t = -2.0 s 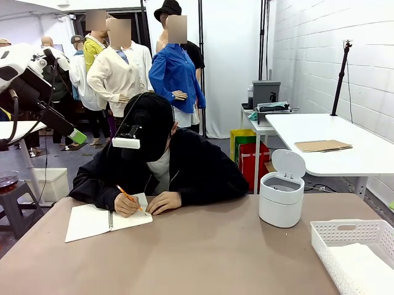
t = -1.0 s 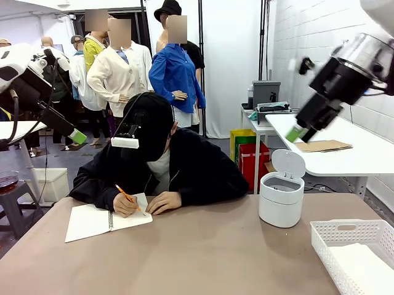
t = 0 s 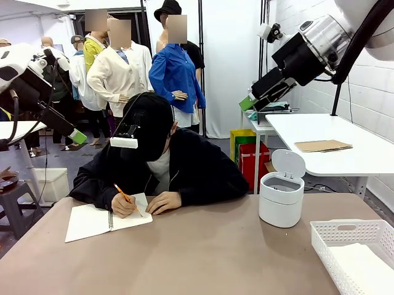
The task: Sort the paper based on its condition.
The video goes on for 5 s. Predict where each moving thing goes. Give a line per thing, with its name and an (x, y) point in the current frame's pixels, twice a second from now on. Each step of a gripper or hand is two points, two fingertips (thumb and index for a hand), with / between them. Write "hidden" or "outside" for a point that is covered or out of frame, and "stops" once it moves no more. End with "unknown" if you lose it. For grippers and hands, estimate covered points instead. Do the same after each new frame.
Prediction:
white notebook sheet: (130, 211) (130, 211) (130, 211) (130, 211) (130, 211) (130, 211) (130, 211) (130, 211) (133, 212) (139, 214) (143, 214)
open spiral notebook: (109, 217) (109, 217) (109, 217) (109, 217) (109, 217) (109, 217) (109, 217) (109, 217) (112, 217) (119, 216) (123, 215)
orange pencil: (128, 200) (130, 200) (131, 199) (130, 199) (129, 199) (128, 199) (128, 199) (114, 205) (105, 212) (107, 218) (108, 221)
hand on the left: (134, 200)/(135, 208) (136, 200)/(137, 207) (136, 199)/(138, 206) (136, 199)/(138, 206) (136, 199)/(137, 206) (135, 199)/(136, 206) (134, 199)/(135, 206) (119, 210)/(115, 217) (110, 217)/(104, 225) (116, 216)/(110, 225) (119, 216)/(114, 226)
hand on the right: (152, 201)/(146, 211) (152, 201)/(146, 211) (152, 201)/(146, 211) (152, 201)/(146, 211) (152, 201)/(146, 211) (152, 201)/(146, 211) (152, 201)/(146, 211) (148, 198)/(144, 205) (142, 201)/(140, 207) (135, 212)/(135, 220) (131, 220)/(131, 230)
robot's right gripper: (255, 110)/(242, 108) (256, 109)/(243, 107) (255, 106)/(241, 103) (248, 106)/(235, 103) (240, 105)/(228, 105) stops

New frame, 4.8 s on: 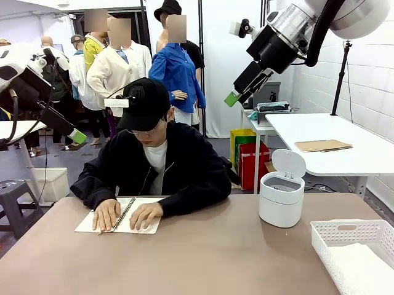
white notebook sheet: (143, 214) (143, 214) (143, 214) (145, 213) (147, 210) (147, 208) (145, 209) (147, 209) (147, 208) (153, 200) (158, 193)
hand on the right: (130, 219)/(132, 229) (131, 221)/(129, 231) (132, 220)/(130, 228) (135, 216)/(132, 222) (147, 216)/(145, 207) (155, 205)/(159, 209) (153, 197)/(160, 203) (156, 199)/(163, 202) (153, 192)/(158, 201) (160, 194)/(164, 198) (167, 197)/(170, 196)
robot's right gripper: (239, 103)/(228, 105) (239, 103)/(228, 105) (244, 109)/(232, 114) (242, 125)/(230, 132) stops

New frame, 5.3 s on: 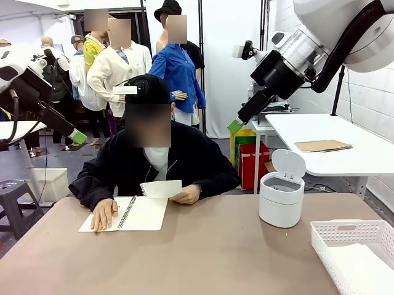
white notebook sheet: (161, 189) (147, 179) (149, 176) (177, 182) (205, 189) (211, 188) stops
hand on the left: (116, 211)/(110, 226) (126, 188)/(131, 199) (130, 181)/(139, 188) (126, 197)/(128, 202) (122, 213)/(118, 216) stops
hand on the right: (172, 198)/(174, 194) (164, 183)/(162, 188) (168, 176)/(164, 186) (186, 180)/(186, 189) (205, 184)/(209, 192) (207, 184)/(211, 191) stops
robot's right gripper: (242, 124)/(231, 131) (242, 124)/(231, 131) (242, 124)/(231, 131) (242, 124)/(231, 131) (242, 124)/(231, 131) (244, 129)/(232, 135) (263, 175)/(243, 171) (259, 183)/(235, 170) (259, 183)/(236, 171) (254, 197)/(228, 180) (243, 201)/(220, 180)

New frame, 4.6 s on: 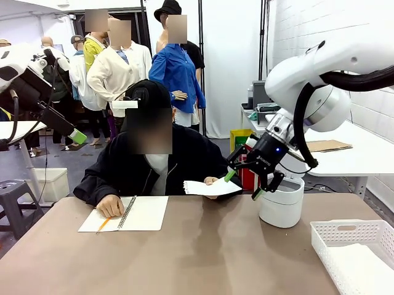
white notebook sheet: (212, 187) (212, 187) (213, 187) (213, 187) (214, 186) (215, 186) (215, 186) (215, 186) (216, 171) (228, 150) (257, 140)
orange pencil: (108, 220) (108, 220) (108, 220) (108, 220) (108, 220) (108, 220) (108, 220) (108, 220) (108, 220) (109, 220) (110, 204)
hand on the left: (123, 213)/(118, 216) (123, 213)/(118, 216) (123, 213)/(118, 216) (123, 213)/(118, 216) (123, 213)/(118, 216) (123, 213)/(118, 216) (123, 213)/(118, 216) (123, 213)/(118, 216) (123, 213)/(118, 216) (118, 216)/(112, 220) (112, 202)/(111, 208)
hand on the right: (207, 183)/(212, 191) (208, 183)/(212, 191) (208, 183)/(212, 191) (209, 183)/(213, 191) (210, 183)/(213, 191) (210, 182)/(213, 190) (210, 179)/(211, 190) (209, 175)/(208, 190) (206, 173)/(202, 188) (180, 190)/(177, 201) (155, 207)/(153, 215)
robot's right gripper: (252, 200)/(226, 183) (240, 200)/(219, 177) (225, 197)/(209, 170) (220, 195)/(207, 167) (222, 197)/(209, 168) (218, 195)/(208, 172) (213, 188)/(209, 180) (212, 184)/(211, 184) (211, 174)/(211, 174) (218, 141)/(218, 141) (256, 132)/(256, 132)

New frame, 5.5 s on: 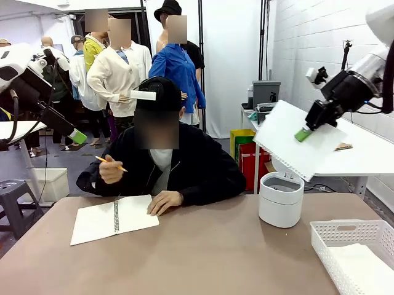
white notebook sheet: (299, 140) (343, 173) (371, 204) (372, 203) (383, 209) (390, 224) (381, 244) (379, 241) (370, 243) (361, 245) (358, 252)
orange pencil: (112, 164) (129, 204) (129, 202) (135, 201) stops
hand on the left: (111, 159)/(122, 165) (134, 205)/(140, 213) (135, 204)/(140, 209) (141, 202)/(144, 209) stops
robot's right gripper: (302, 142)/(301, 142) (343, 177)/(343, 177) (373, 204)/(372, 204) (372, 204)/(372, 204) (384, 208)/(384, 208) outside outside (386, 242)/(386, 242) (358, 243)/(358, 243) (349, 247)/(348, 247) (365, 249)/(351, 245)

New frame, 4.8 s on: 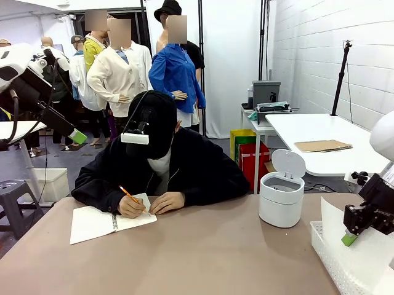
white notebook sheet: (356, 246) (362, 262) (364, 270) stops
white notebook sheet: (134, 212) (134, 212) (134, 212) (134, 212) (134, 212) (134, 212) (134, 212) (142, 214) (144, 215) (144, 215) (145, 212)
open spiral notebook: (113, 218) (113, 218) (113, 218) (113, 218) (113, 218) (113, 218) (113, 218) (122, 216) stops
orange pencil: (135, 201) (134, 201) (134, 201) (133, 201) (132, 201) (129, 199) (115, 208) (112, 212) (114, 218) (114, 221) (113, 221)
hand on the left: (142, 202)/(145, 208) (141, 202)/(144, 208) (140, 202)/(143, 209) (139, 202)/(142, 209) (139, 202)/(140, 209) (136, 200)/(138, 207) (120, 212)/(117, 221) (114, 215)/(110, 225) (119, 215)/(115, 226) (121, 217)/(116, 228) (121, 212)/(116, 228)
hand on the right: (153, 202)/(150, 211) (153, 202)/(150, 211) (153, 202)/(150, 211) (153, 202)/(150, 211) (153, 202)/(150, 211) (153, 202)/(150, 211) (155, 198)/(147, 210) (157, 205)/(154, 219) (138, 215)/(137, 229) (132, 217)/(130, 227) (136, 210)/(132, 216)
robot's right gripper: (353, 247)/(347, 245) (393, 244)/(368, 236) outside/(373, 207) outside/(375, 208) outside/(375, 208) outside/(373, 202) (347, 169)/(326, 167) (281, 128)/(265, 126) (243, 113)/(227, 114) (233, 118)/(217, 125) (236, 118)/(221, 126)

